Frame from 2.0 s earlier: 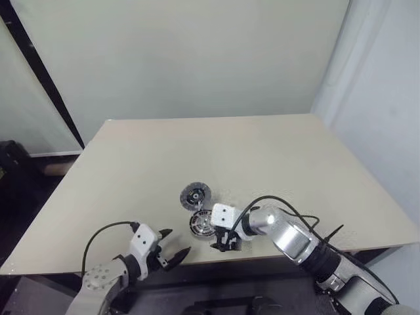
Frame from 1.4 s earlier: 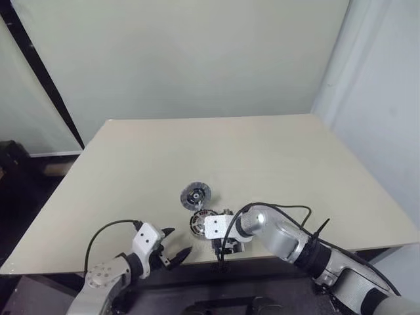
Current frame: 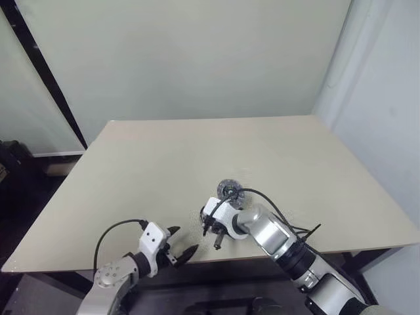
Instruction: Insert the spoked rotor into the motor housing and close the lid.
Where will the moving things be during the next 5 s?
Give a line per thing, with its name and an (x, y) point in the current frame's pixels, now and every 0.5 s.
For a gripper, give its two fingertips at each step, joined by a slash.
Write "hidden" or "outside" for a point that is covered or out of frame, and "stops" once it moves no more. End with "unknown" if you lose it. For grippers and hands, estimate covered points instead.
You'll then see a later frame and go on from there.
gray motor housing with hinged lid: (222, 207) (222, 207) (222, 207) (222, 207) (222, 207) (219, 209) (216, 215) stops
left gripper: (180, 227)/(199, 245) (181, 224)/(199, 242) (180, 224)/(199, 242) (178, 224)/(198, 241) (176, 219)/(195, 235) (173, 215)/(193, 231) (177, 217)/(184, 222) (180, 221)/(182, 222) (181, 224)/(183, 226) stops
right gripper: (216, 246)/(203, 215) (206, 240)/(203, 212) (203, 236)/(201, 211) (195, 230)/(202, 209) (255, 178)/(251, 167) (229, 201)/(226, 195) (211, 210)/(219, 204) (213, 211)/(227, 198) (209, 220)/(217, 200) stops

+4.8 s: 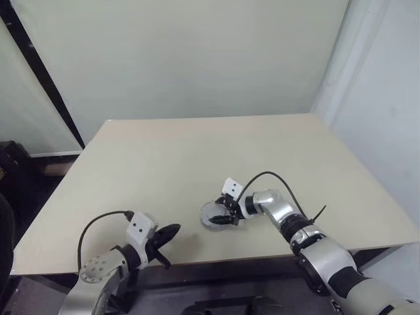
left gripper: (178, 224)/(180, 226) (179, 224)/(181, 225) (180, 221)/(182, 222) (182, 217)/(184, 218) (182, 213)/(184, 215) (189, 211)/(191, 213) (200, 214)/(202, 216) (204, 214)/(206, 216) stops
right gripper: (209, 220)/(216, 201) (211, 220)/(218, 201) (211, 220)/(219, 201) (211, 220)/(218, 201) (212, 220)/(218, 201) (213, 220)/(219, 201) (213, 220)/(219, 201) (213, 219)/(220, 201) (218, 210)/(227, 198) (222, 202)/(235, 196) (226, 206)/(232, 209)

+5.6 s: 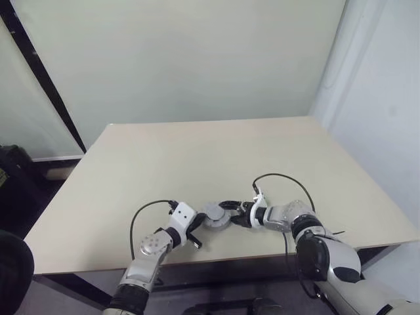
gray motor housing with hinged lid: (216, 216) (213, 214) (211, 214) (205, 212) (200, 205) (194, 199) (195, 203) (197, 207) (200, 211) (180, 206) (165, 201)
left gripper: (204, 213)/(206, 215) (200, 212)/(202, 215) (183, 207)/(199, 213) (176, 205)/(191, 209) (183, 201)/(191, 207) (192, 193)/(193, 202) (194, 191)/(195, 202) (198, 195)/(198, 206) (202, 200)/(201, 212) (188, 198)/(186, 211) (174, 193)/(173, 207)
right gripper: (219, 205)/(230, 219) (220, 207)/(225, 214) (219, 207)/(223, 214) (215, 207)/(219, 213) (211, 202)/(214, 209) (207, 198)/(210, 206) (207, 202)/(211, 209) (210, 203)/(219, 204) (215, 203)/(228, 196) (217, 224)/(229, 203) (215, 226)/(227, 205)

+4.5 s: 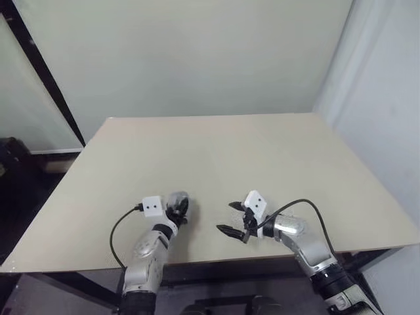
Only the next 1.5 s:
gray motor housing with hinged lid: (178, 205) (165, 201) (154, 207) (154, 207)
left gripper: (186, 198)/(184, 211) (173, 193)/(171, 207) (156, 192)/(156, 211) (150, 190)/(148, 212)

